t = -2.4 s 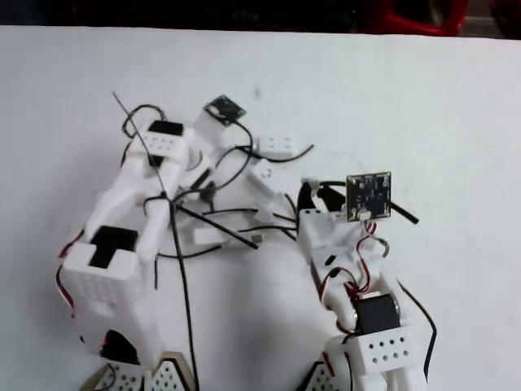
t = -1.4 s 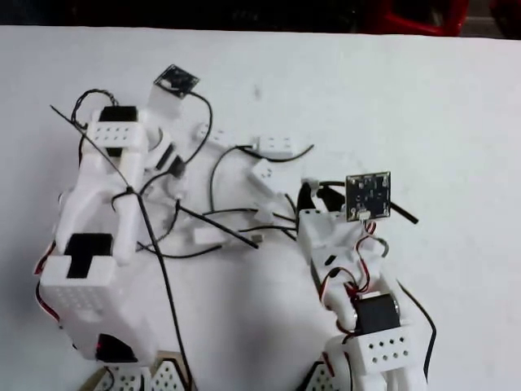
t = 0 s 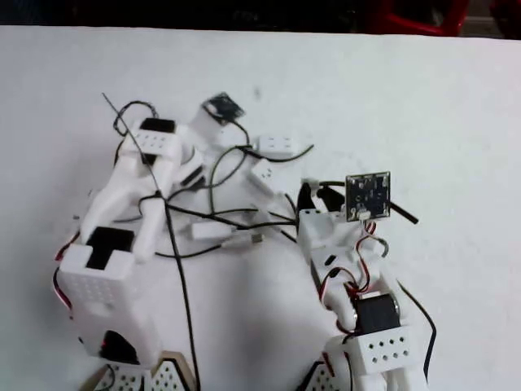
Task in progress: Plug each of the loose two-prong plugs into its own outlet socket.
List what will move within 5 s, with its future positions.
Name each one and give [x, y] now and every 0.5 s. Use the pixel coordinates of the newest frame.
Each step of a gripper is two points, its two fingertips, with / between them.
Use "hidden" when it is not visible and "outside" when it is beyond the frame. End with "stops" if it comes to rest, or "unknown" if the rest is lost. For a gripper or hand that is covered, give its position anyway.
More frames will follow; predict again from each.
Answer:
white outlet socket with black cord: [194, 186] [194, 185] [195, 184] [195, 184] [195, 184] [195, 184] [196, 184] [196, 184] [206, 167] [257, 119] [309, 101]
white two-prong plug with black cord: [311, 187] [286, 187] [261, 187] hidden hidden hidden hidden hidden hidden [297, 91] hidden
left gripper: [200, 188]/[190, 179] [166, 196]/[155, 190] [132, 204]/[120, 201] [115, 224]/[103, 222] stops
right gripper: [306, 183]/[319, 188] [280, 185]/[293, 187] [254, 187]/[268, 185] [218, 174]/[230, 169] [197, 178]/[208, 170] [194, 175]/[205, 168] [199, 176]/[211, 169] [203, 176]/[214, 169] [212, 161]/[224, 154] [266, 119]/[278, 115] [319, 101]/[331, 100]

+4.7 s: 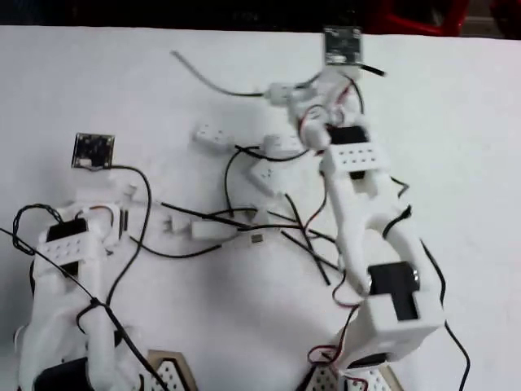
white outlet socket with black cord: [286, 95] [325, 106] [326, 116] stops
white two-prong plug with black cord: [297, 91] hidden hidden [337, 107] stops
right gripper: [297, 99]/[309, 95] [333, 103]/[345, 103] [332, 110]/[352, 112] [280, 159]/[298, 150] [235, 231]/[249, 215] [232, 249]/[243, 232] [230, 249]/[241, 233] [229, 250]/[240, 233] stops

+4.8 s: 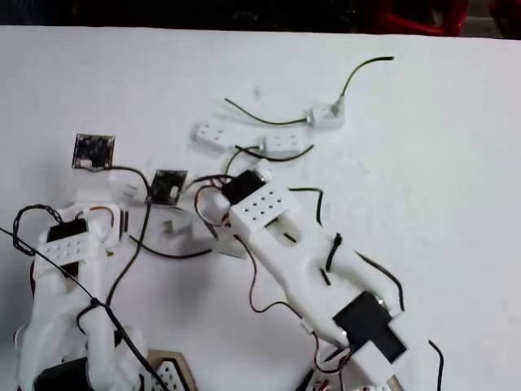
white outlet socket with black cord: [212, 231] [212, 231] [212, 240] [212, 245] stops
right gripper: [225, 246]/[235, 229] [228, 251]/[237, 235] [231, 255]/[239, 242] [231, 262]/[239, 250] [229, 267]/[236, 255] [228, 267]/[236, 255] [225, 269]/[234, 253] [224, 269]/[232, 253] stops

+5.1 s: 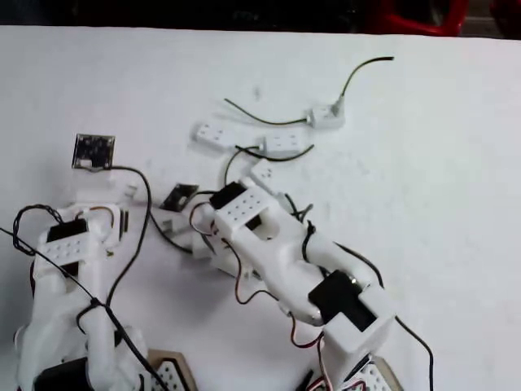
white two-prong plug with black cord: hidden hidden hidden [233, 204] [221, 213] hidden [265, 201] [286, 193] [304, 187] [326, 182] [332, 180]
left gripper: [115, 226]/[103, 224] [115, 226]/[103, 224] [118, 210]/[98, 209] [137, 167]/[90, 169] [211, 178]/[169, 175] [238, 202]/[205, 197] [204, 202]/[176, 195] [200, 229]/[178, 215] [210, 247]/[193, 231] [215, 248]/[201, 231] [225, 266]/[212, 242]
right gripper: [224, 269]/[230, 257] [227, 266]/[234, 253] [231, 245]/[240, 234] [226, 212]/[243, 204] [212, 214]/[228, 209] [220, 218]/[235, 212] [252, 195]/[269, 195] [275, 185]/[290, 185] [293, 180]/[308, 181] [317, 174]/[332, 177] [323, 173]/[338, 176]

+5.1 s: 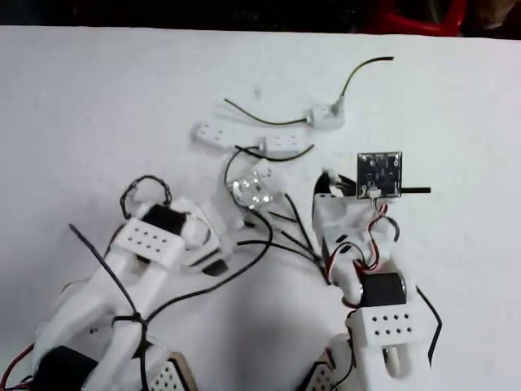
white outlet socket with black cord: [212, 251] [212, 247] [212, 238] [212, 244] [211, 247] [208, 244] [208, 244] [211, 246] [216, 252] stops
white two-prong plug with black cord: [333, 179] [333, 179] [333, 179] [334, 178] [335, 177] [334, 177] [331, 177] [331, 177] [331, 177] [318, 182] [253, 214]
left gripper: [227, 270]/[214, 244] [224, 260]/[212, 238] [225, 247]/[215, 228] [228, 255]/[214, 234] [225, 255]/[208, 233] [204, 232]/[185, 216] [206, 254]/[188, 235] [221, 263]/[203, 241] [234, 257]/[214, 238] [211, 246]/[185, 233] [143, 253]/[111, 250]
right gripper: [325, 173]/[339, 176] [325, 173]/[339, 176] [325, 173]/[339, 176] [325, 170]/[340, 174] [326, 169]/[340, 172] [325, 169]/[340, 172] [322, 169]/[337, 173] [322, 169]/[337, 173] [322, 170]/[337, 173] [309, 177]/[324, 179] [245, 216]/[261, 210]

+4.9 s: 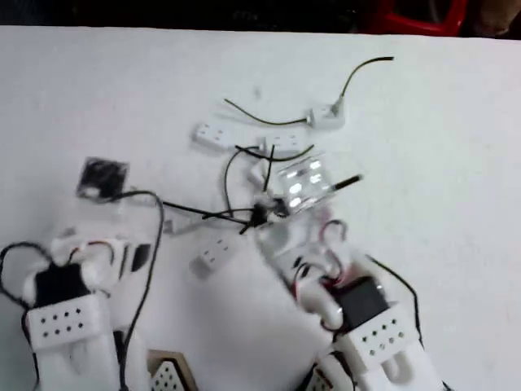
white two-prong plug with black cord: [265, 204] [216, 244] [216, 254] hidden hidden hidden hidden hidden hidden hidden hidden
left gripper: [147, 251]/[115, 247] [131, 261]/[99, 260] stops
right gripper: [257, 206]/[274, 201] [208, 249]/[221, 239] [207, 257]/[220, 247] [211, 257]/[222, 247] [212, 260]/[224, 249] [213, 261]/[225, 250] [261, 221]/[274, 214] [309, 182]/[322, 178] [347, 150]/[362, 149] [335, 156]/[355, 154] [293, 174]/[313, 168]

